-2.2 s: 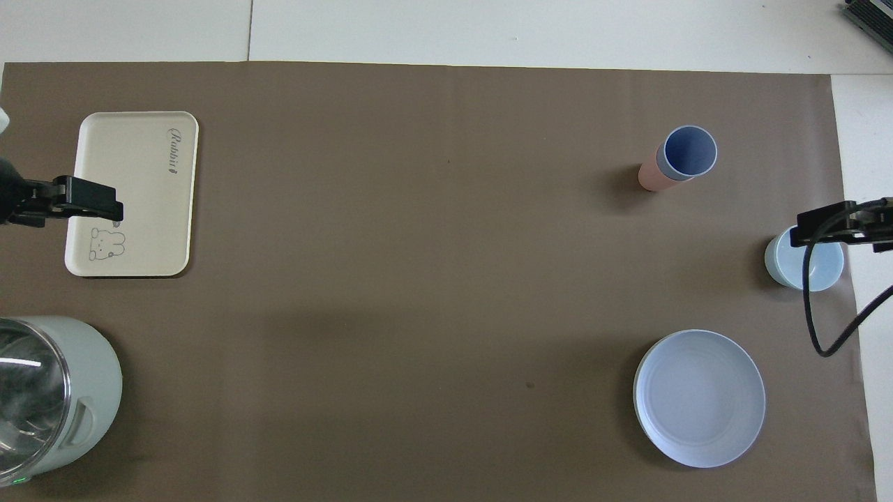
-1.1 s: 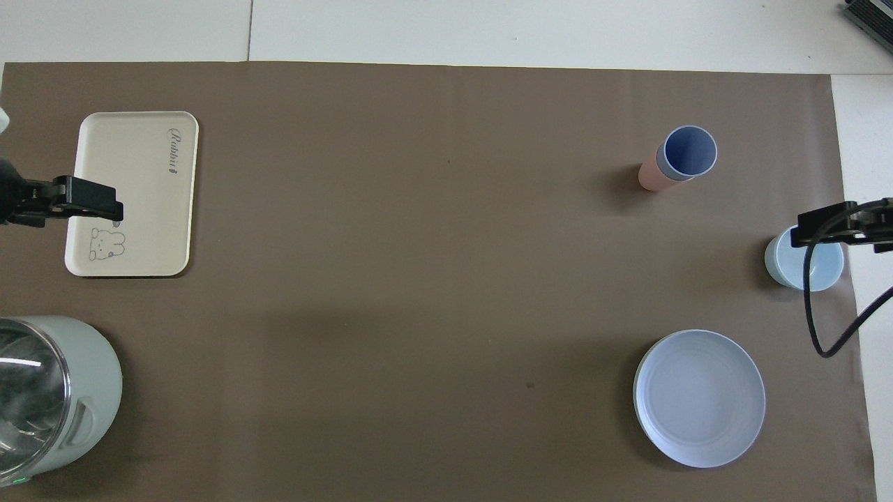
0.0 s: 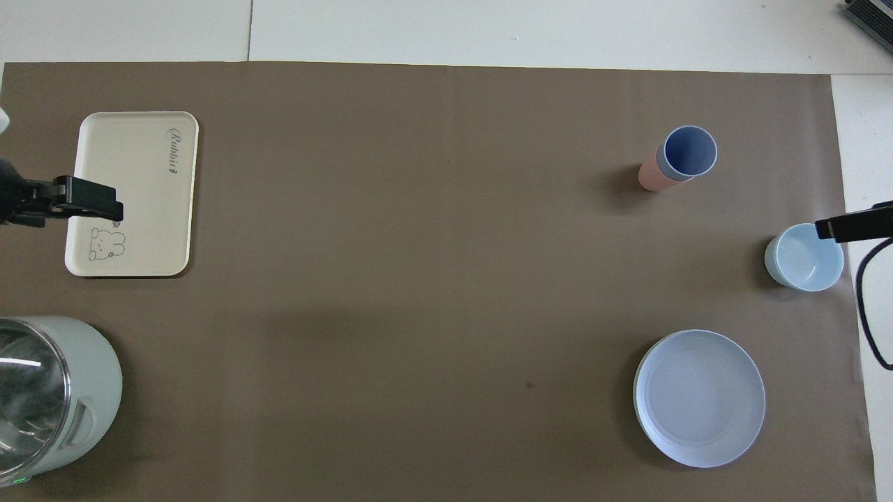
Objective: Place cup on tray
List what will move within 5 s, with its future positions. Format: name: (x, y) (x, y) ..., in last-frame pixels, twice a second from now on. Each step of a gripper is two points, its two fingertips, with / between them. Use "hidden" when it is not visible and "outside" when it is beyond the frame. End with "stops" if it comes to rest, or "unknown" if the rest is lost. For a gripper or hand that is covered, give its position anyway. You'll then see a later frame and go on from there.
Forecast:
robot's right gripper: outside/(826, 227) (855, 183)/(804, 211) (823, 167)/(790, 204) (796, 151)/(767, 190) (772, 144)/(745, 184) (748, 151)/(723, 190) (725, 159)/(699, 196) (710, 154)/(684, 190) (697, 150)/(669, 186) (685, 148)/(655, 183) (679, 145)/(652, 173)

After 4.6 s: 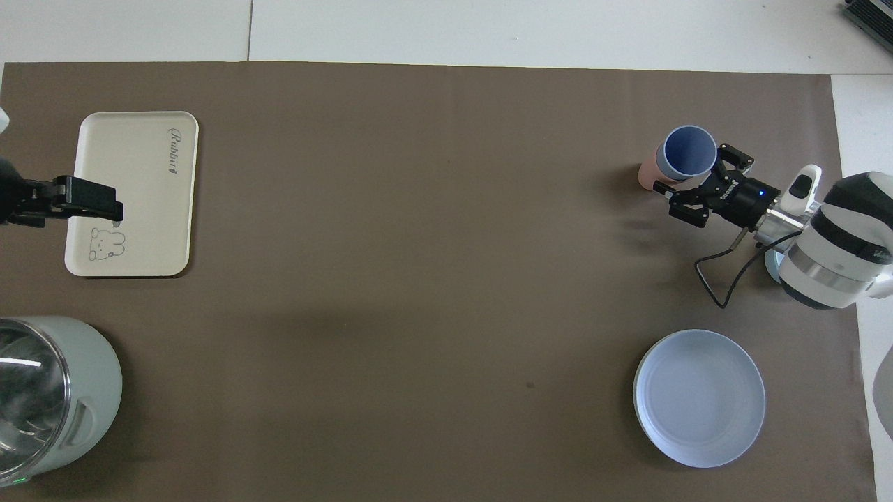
blue cup: (679, 158) (678, 154) (684, 122) (681, 116) (593, 167) (536, 204) (533, 212) (536, 209) (505, 180) (333, 104) (144, 85)
pink cup: (671, 165) (668, 161) (677, 140) (675, 142) (603, 192) (556, 227) (554, 233) (557, 231) (553, 228) (567, 212) (633, 172)
robot's left gripper: (115, 211)/(41, 218) (115, 211)/(41, 218) (124, 211)/(50, 217) (229, 186)/(170, 209) (409, 107)/(370, 154) (491, 132)/(457, 170) (497, 175)/(464, 204) (507, 211)/(502, 215) (484, 194)/(480, 197) (305, 101)/(302, 104) (51, 74)/(46, 76)
robot's right gripper: (685, 147)/(655, 182) (678, 144)/(652, 173) (685, 119)/(654, 147) (690, 121)/(654, 148) (607, 168)/(571, 203) (554, 202)/(523, 243) (558, 203)/(527, 245) (563, 201)/(531, 242) (560, 201)/(529, 243) (568, 195)/(536, 237) (654, 137)/(624, 180)

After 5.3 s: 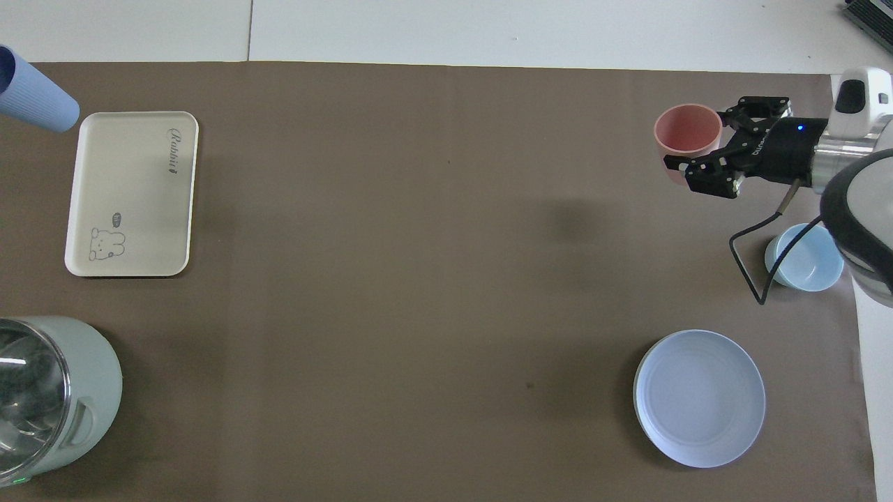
blue cup: (31, 91) (65, 133) (91, 155) stops
pink cup: (687, 141) (683, 122) (689, 148) (681, 167) (675, 172) stops
robot's left gripper: outside (31, 133)/(27, 134) (72, 145)/(48, 152) (109, 127)/(54, 138) (144, 154)/(75, 158) (96, 231)/(15, 236) (102, 221)/(25, 227) stops
robot's right gripper: (698, 119)/(668, 159) (692, 103)/(660, 133) (696, 130)/(666, 160) (691, 151)/(662, 181) (684, 155)/(655, 185) (692, 152)/(658, 187) (711, 128)/(670, 160) (704, 118)/(659, 150) (744, 122)/(694, 164) (810, 131)/(749, 173) (849, 192)/(776, 195)

